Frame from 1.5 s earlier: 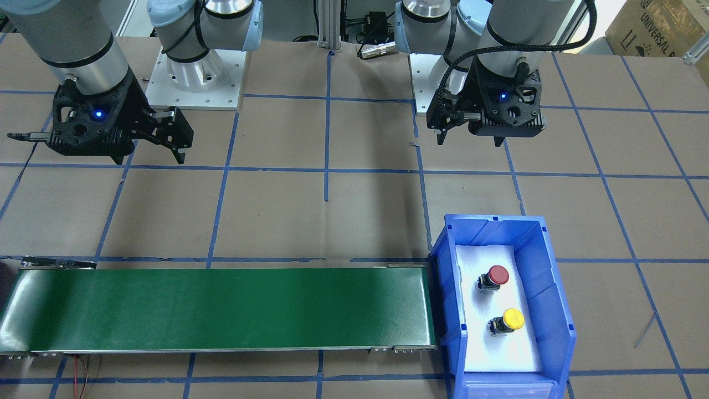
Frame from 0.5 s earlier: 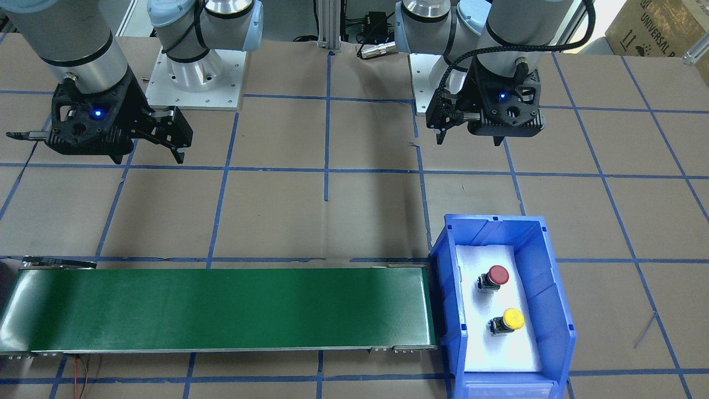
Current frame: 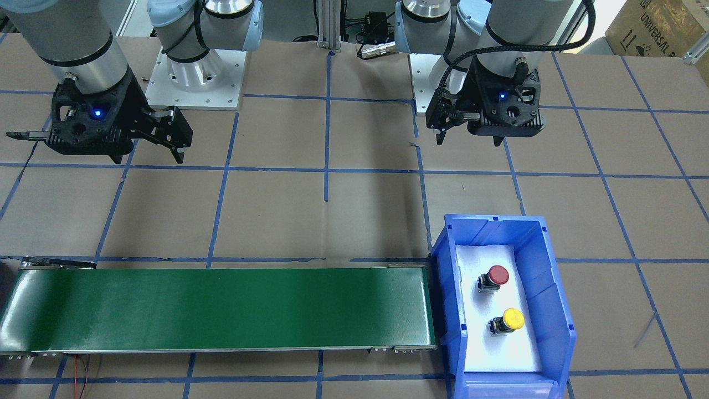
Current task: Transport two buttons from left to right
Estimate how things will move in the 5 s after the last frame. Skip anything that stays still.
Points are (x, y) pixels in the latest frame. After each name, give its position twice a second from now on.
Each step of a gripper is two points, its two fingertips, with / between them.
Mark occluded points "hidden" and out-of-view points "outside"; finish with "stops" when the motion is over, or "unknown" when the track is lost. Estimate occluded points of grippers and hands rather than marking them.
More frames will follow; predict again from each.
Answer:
robot's left gripper: (493, 144)/(441, 142) (492, 144)/(441, 142) (491, 144)/(440, 142) (491, 144)/(440, 142) (513, 159)/(461, 158) (535, 216)/(485, 212) (528, 261)/(483, 256) (518, 273)/(475, 268) (515, 275)/(475, 270) (513, 278)/(476, 274) (508, 279)/(483, 276)

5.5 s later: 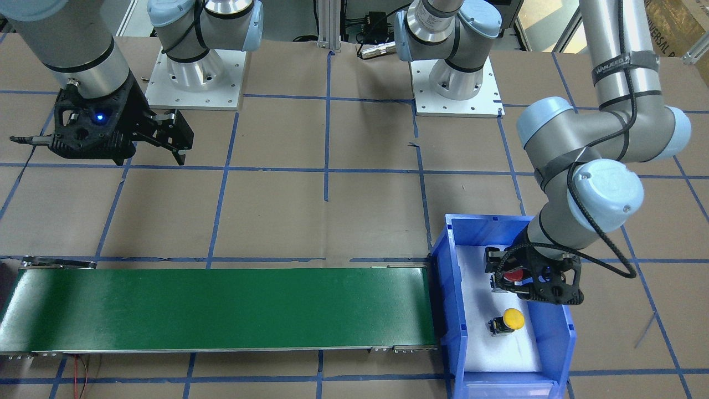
red push button: (507, 277) (479, 281) (451, 284) (429, 288) (421, 290) (414, 292) (413, 292) (411, 292) (401, 292) (393, 292) (386, 292)
robot's left gripper: (515, 277)/(496, 275) (527, 267)/(506, 266) (466, 279)/(445, 280) (430, 287)/(411, 288) (419, 283)/(400, 284) (423, 288)/(404, 287) (423, 289)/(405, 289) (424, 290)/(401, 289) (438, 283)/(398, 282) (463, 221)/(417, 219) (469, 157)/(425, 154)

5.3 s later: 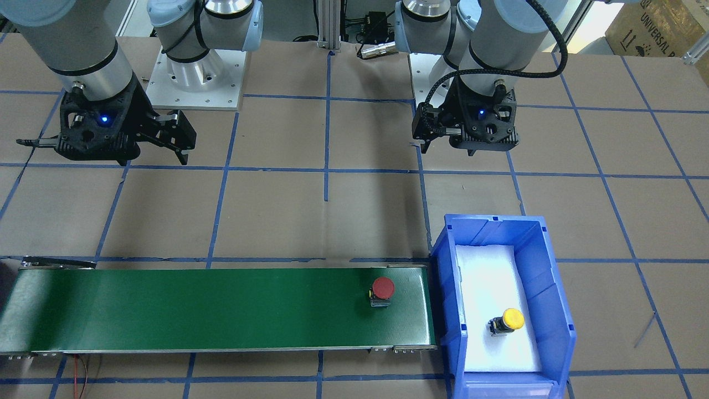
red push button: (381, 292) (374, 292) (367, 292) (360, 292) (353, 292) (347, 292) (341, 293) (330, 293) (323, 293) (316, 293) (309, 293)
yellow push button: (506, 321) (506, 321) (506, 321) (506, 321) (507, 321) (508, 321) (508, 321) (507, 292) (456, 287) (414, 287) (415, 291)
robot's left gripper: (467, 153)/(424, 151) (474, 168)/(431, 166) (520, 243)/(476, 242) (532, 286)/(492, 285) (528, 317)/(490, 317) (526, 321)/(491, 321) (528, 321)/(507, 321) (526, 290)/(503, 292) (446, 275)/(424, 278) (421, 284)/(401, 285) (425, 288)/(404, 288)

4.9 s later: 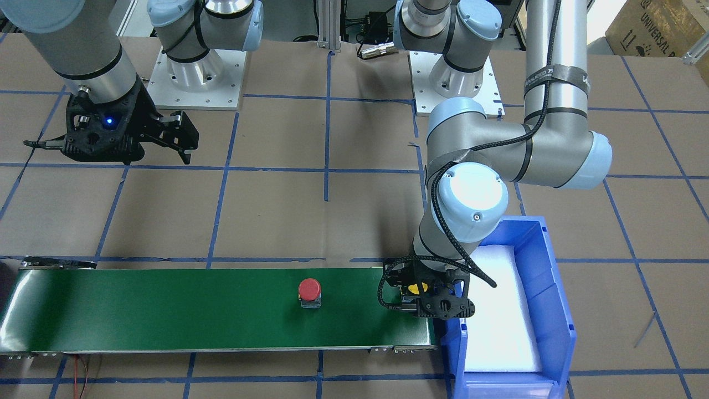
red push button: (310, 293) (304, 293) (298, 293) (290, 293) (281, 293) (274, 294) (268, 294) (262, 294) (255, 294) (249, 294) (242, 294)
yellow push button: (415, 290) (413, 291) (410, 292) (404, 292) (396, 292) (389, 292) (383, 292) (377, 292) (371, 292) (365, 292) (359, 293)
robot's left gripper: (425, 287)/(404, 287) (425, 290)/(404, 290) (425, 290)/(402, 290) (441, 277)/(398, 277) (463, 218)/(419, 217) (478, 160)/(434, 157) stops
robot's right gripper: (187, 160)/(133, 161) (187, 160)/(133, 161) (187, 160)/(133, 161) (187, 160)/(133, 161) (186, 160)/(132, 160) (186, 160)/(132, 161) (183, 161)/(128, 162) (154, 151)/(97, 151) (153, 141)/(94, 140) (192, 132)/(134, 135) (182, 141)/(125, 144)

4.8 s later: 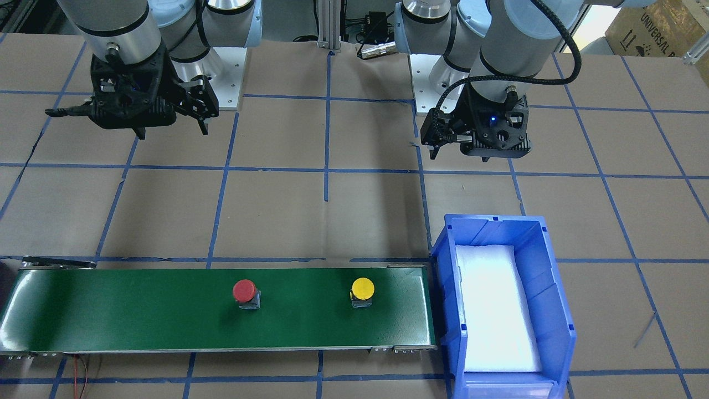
red push button: (246, 294) (238, 294) (230, 294) (223, 294) (216, 294) (210, 294) (205, 295) (198, 295) (191, 295) (184, 295) (178, 295)
yellow push button: (362, 293) (354, 293) (347, 293) (340, 293) (334, 293) (328, 293) (322, 293) (316, 293) (309, 293) (301, 293) (295, 293)
robot's right gripper: (198, 135)/(141, 139) (172, 147)/(114, 147) (169, 150)/(111, 150) (169, 153)/(111, 152) (169, 153)/(111, 153) (133, 171)/(74, 170) (85, 229)/(26, 230) (100, 264)/(45, 269) (114, 278)/(61, 285) (124, 273)/(69, 280) (130, 272)/(77, 275)

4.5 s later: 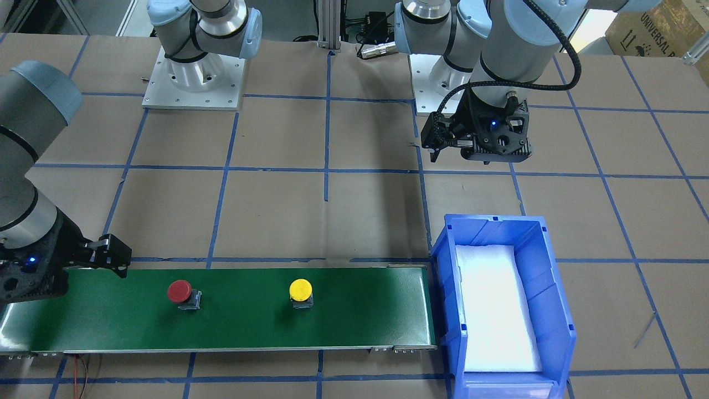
red push button: (184, 295) (177, 295) (171, 295) (165, 295) (158, 295) (153, 295) (148, 295) (140, 295) (132, 296) (87, 291) (9, 282)
yellow push button: (301, 293) (295, 293) (289, 293) (283, 294) (276, 294) (271, 294) (265, 294) (259, 294) (252, 294) (246, 294) (240, 294)
robot's right gripper: (124, 273)/(69, 280) (130, 272)/(77, 275) (132, 273)/(80, 275) (135, 274)/(83, 277) (138, 277)/(87, 280) (151, 285)/(99, 288) (161, 293)/(110, 296) (160, 293)/(112, 296) (148, 290)/(117, 291) (128, 296)/(107, 298) (28, 281)/(5, 283)

